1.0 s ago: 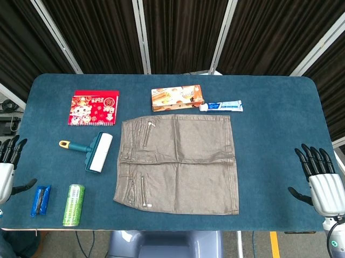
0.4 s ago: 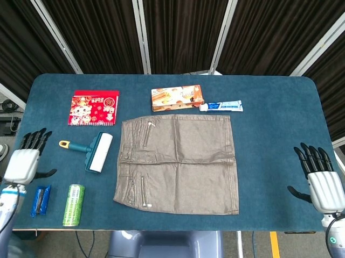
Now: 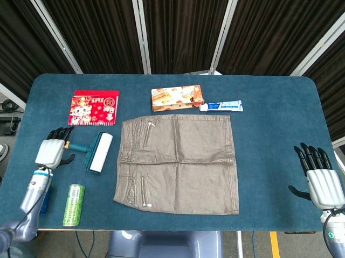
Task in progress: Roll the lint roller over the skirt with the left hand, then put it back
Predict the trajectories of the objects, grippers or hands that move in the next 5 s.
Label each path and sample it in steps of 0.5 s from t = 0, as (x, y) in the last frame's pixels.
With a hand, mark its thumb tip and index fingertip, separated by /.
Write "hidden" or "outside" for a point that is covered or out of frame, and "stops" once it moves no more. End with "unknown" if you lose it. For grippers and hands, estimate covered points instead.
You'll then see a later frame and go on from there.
teal lint roller with white roll: (89, 151) (89, 151) (91, 150) (93, 144) (104, 142) (120, 135) (132, 134) (150, 138) (169, 146) (164, 145) (135, 137)
left robot hand: (74, 155)/(74, 127) (81, 155)/(84, 138) (84, 153)/(87, 141) (87, 150)/(90, 140) (96, 145)/(101, 135) (114, 137)/(120, 125) (129, 135)/(135, 124) (148, 141)/(155, 128) (169, 149)/(175, 138) (163, 148)/(169, 136) (135, 139)/(140, 128)
right robot hand: (289, 187)/(294, 147) (288, 187)/(293, 147) (288, 187)/(293, 147) (288, 186)/(293, 147) (290, 186)/(296, 146) (293, 184)/(301, 144) (300, 182)/(311, 142) (303, 181)/(316, 141) (306, 180)/(321, 140) (308, 180)/(323, 140) (305, 181)/(319, 141)

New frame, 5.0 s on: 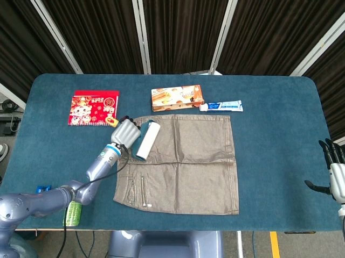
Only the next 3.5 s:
teal lint roller with white roll: (135, 137) (132, 136) (161, 147) (168, 151) (145, 143) (117, 138) (104, 139) (99, 140)
left robot hand: (135, 139)/(140, 128) (131, 139)/(136, 128) (161, 150)/(165, 140) (168, 154)/(173, 143) (145, 147)/(150, 136) (117, 141)/(121, 128) (103, 141)/(105, 124) (82, 150)/(80, 120)

